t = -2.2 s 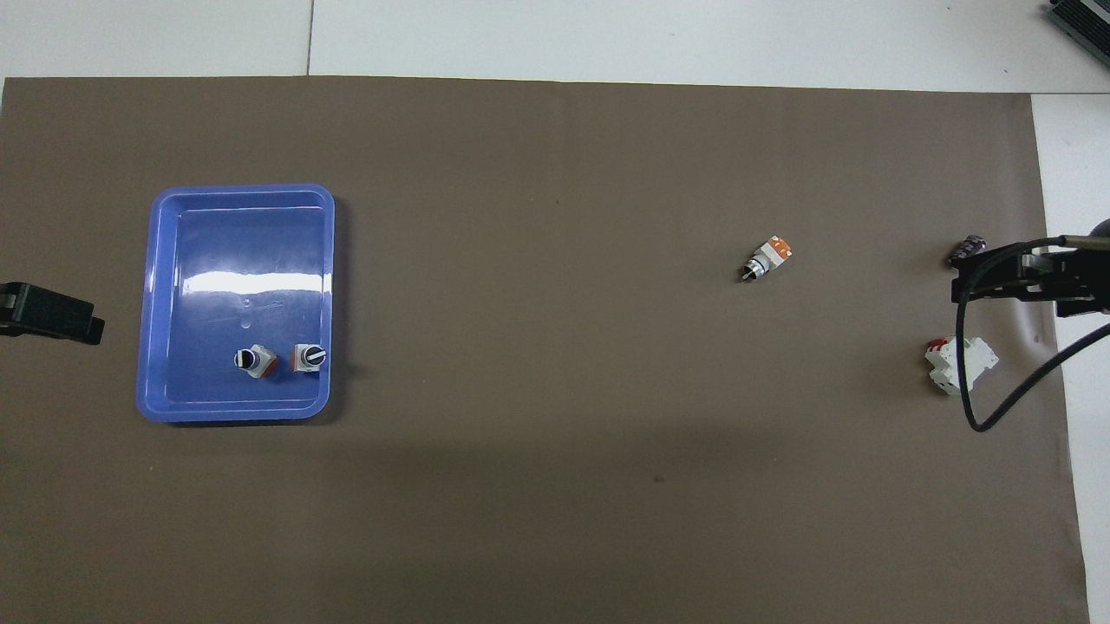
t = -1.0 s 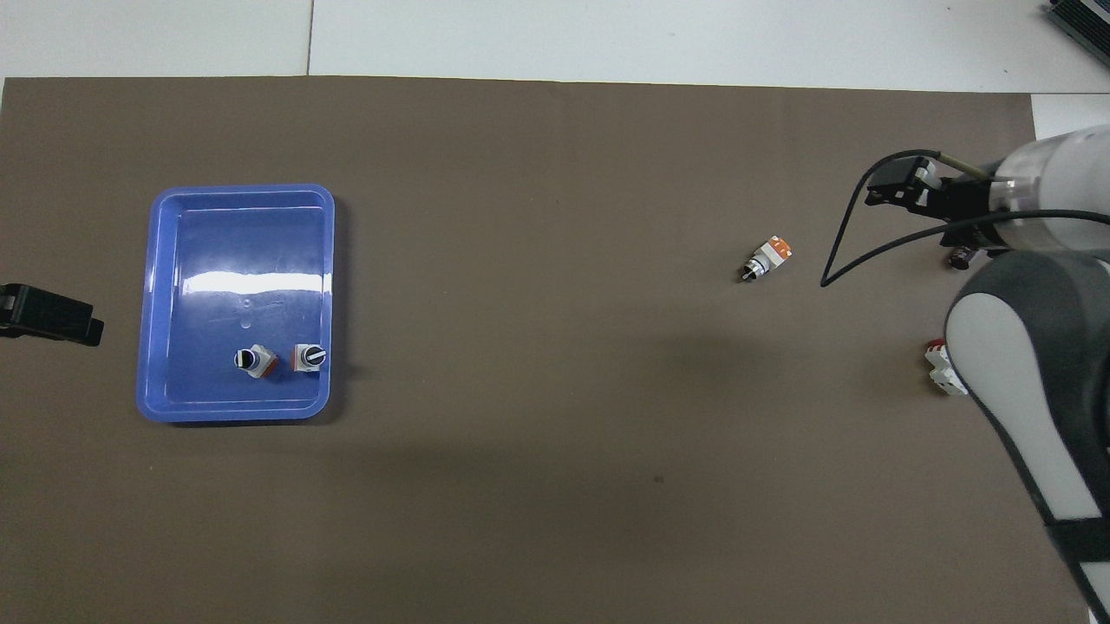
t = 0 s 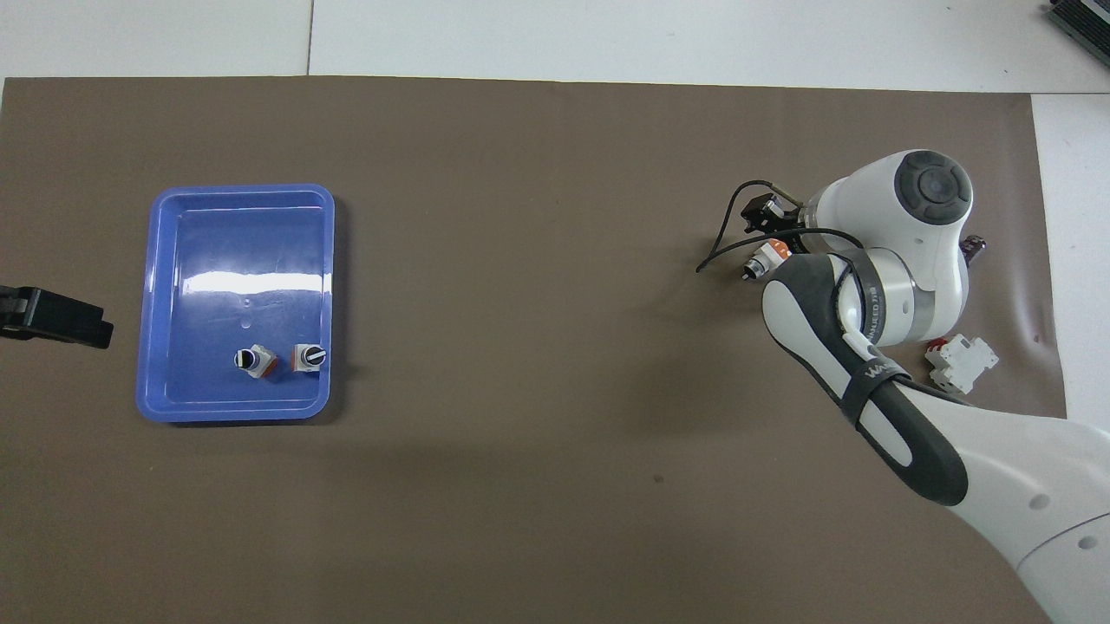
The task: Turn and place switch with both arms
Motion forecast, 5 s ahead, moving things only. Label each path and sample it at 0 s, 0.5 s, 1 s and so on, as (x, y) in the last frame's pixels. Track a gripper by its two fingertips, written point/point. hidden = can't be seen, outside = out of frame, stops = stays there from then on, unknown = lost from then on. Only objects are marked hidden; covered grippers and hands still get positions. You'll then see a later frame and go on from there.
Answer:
white and orange rotary switch: (767, 258) (767, 258) (760, 245) (654, 253) (552, 269) (476, 301) (433, 326) (419, 327) stops
robot's left gripper: (97, 335)/outside (121, 339)/(19, 326) (143, 321)/(42, 305) (167, 325)/(72, 309) (231, 325)/(167, 330) (273, 284)/(227, 322) (330, 264)/(294, 321) (346, 295)/(314, 345) (357, 302)/(333, 347) (364, 306)/(351, 337) (377, 313)/(364, 341)
robot's right gripper: (806, 259)/(758, 221) (798, 258)/(768, 234) (775, 239)/(759, 216) (675, 254)/(666, 222) (537, 298)/(533, 259) (487, 325)/(487, 286) (451, 346)/(450, 306) (431, 352)/(430, 312) stops

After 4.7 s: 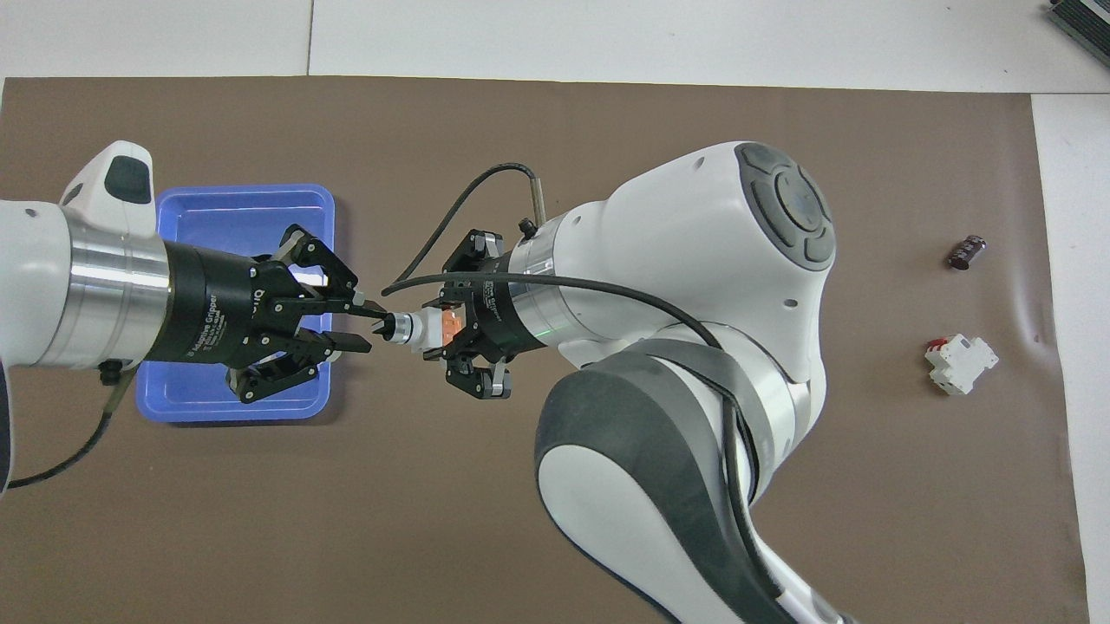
white and orange rotary switch: (418, 328) (420, 329) (421, 329) (420, 334) (418, 338) (414, 341) (414, 341) (414, 341) (414, 341) (399, 338) (330, 324)
robot's left gripper: (373, 311)/(359, 342) (377, 315)/(366, 340) (385, 320)/(374, 343) (383, 327)/(378, 335) (383, 330)/(376, 332) (380, 337)/(373, 335) (378, 340)/(372, 335) (376, 341)/(372, 334) (375, 341)/(371, 333) (365, 339)/(361, 332) (293, 324)/(288, 317)
robot's right gripper: (433, 351)/(431, 310) (433, 352)/(431, 312) (435, 354)/(434, 313) (435, 357)/(433, 316) (433, 359)/(432, 319) (431, 363)/(429, 323) (430, 363)/(428, 323) (430, 362)/(428, 323) (430, 362)/(428, 322) (429, 360)/(427, 317) (532, 384)/(507, 287)

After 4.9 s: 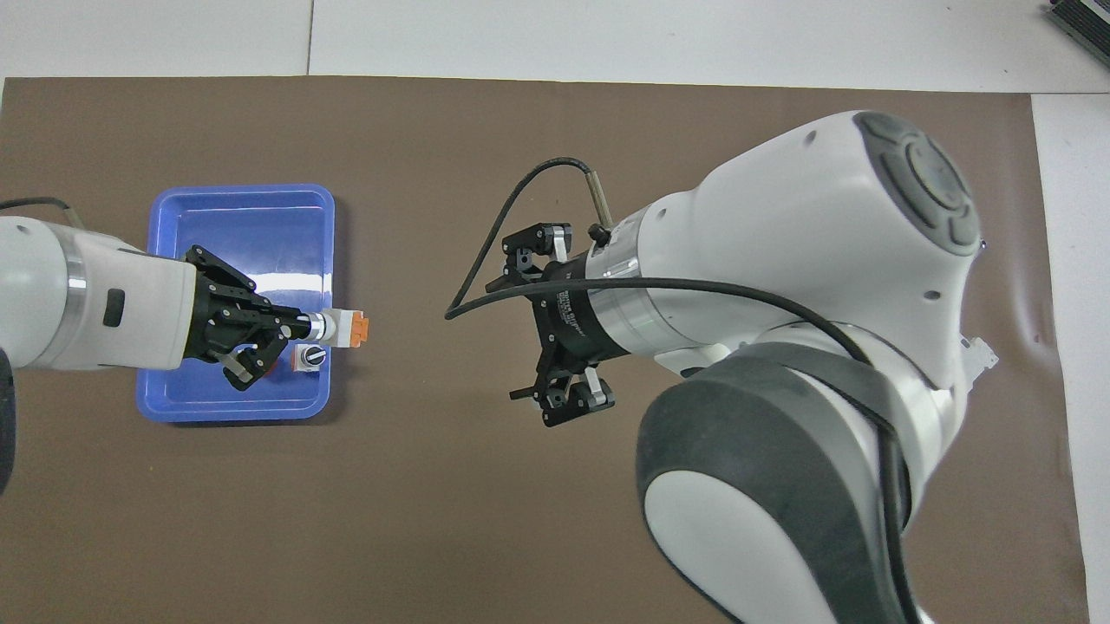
white and orange rotary switch: (335, 328) (301, 307) (253, 306) (243, 306) (266, 312) (279, 320) stops
robot's left gripper: (299, 329)/(294, 321) (246, 300)/(241, 292) (183, 300)/(179, 293) (217, 304)/(213, 298) (238, 308)/(234, 303) (260, 323)/(254, 312) (265, 337)/(214, 293) (246, 338)/(168, 323) (186, 316)/(89, 303) (160, 287)/(59, 275) (101, 293)/outside
robot's right gripper: (510, 388)/(490, 291) (714, 320)/(660, 240) (813, 274)/(734, 223) (977, 251)/(885, 215) (1090, 268)/(990, 248) (1088, 271)/(986, 253) (1079, 290)/(978, 272) stops

